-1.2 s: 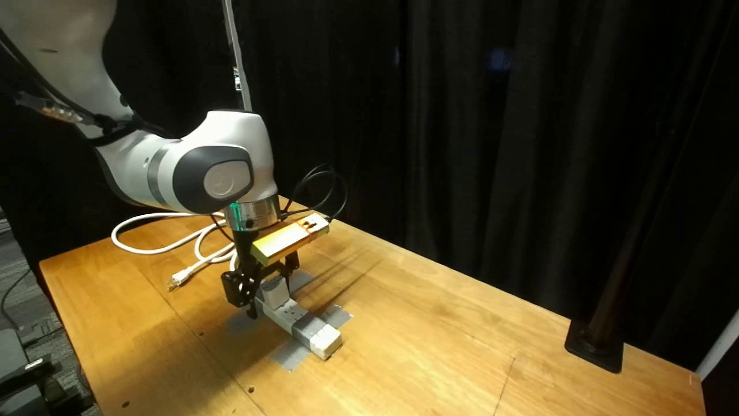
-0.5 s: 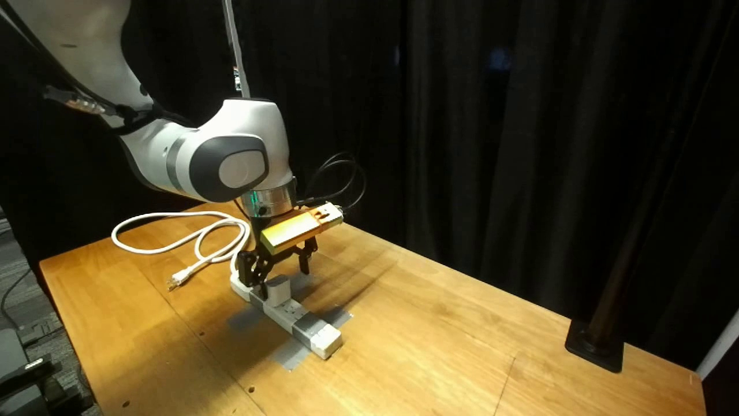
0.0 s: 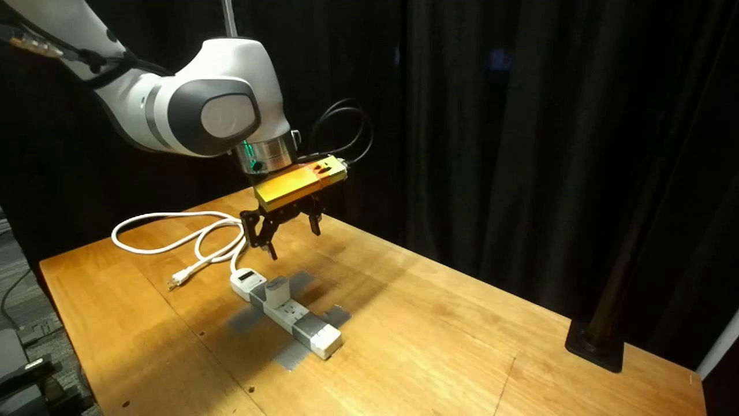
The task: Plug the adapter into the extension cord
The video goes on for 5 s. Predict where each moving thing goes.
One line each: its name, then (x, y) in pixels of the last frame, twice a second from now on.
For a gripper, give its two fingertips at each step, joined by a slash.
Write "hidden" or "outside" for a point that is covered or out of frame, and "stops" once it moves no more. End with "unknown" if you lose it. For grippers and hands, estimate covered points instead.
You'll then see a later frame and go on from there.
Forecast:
gripper: (315, 235)/(276, 258) (306, 230)/(279, 246) (275, 260)/(272, 262) (265, 278)/(260, 280) (274, 275)/(270, 277) (276, 281)/(272, 284) stops

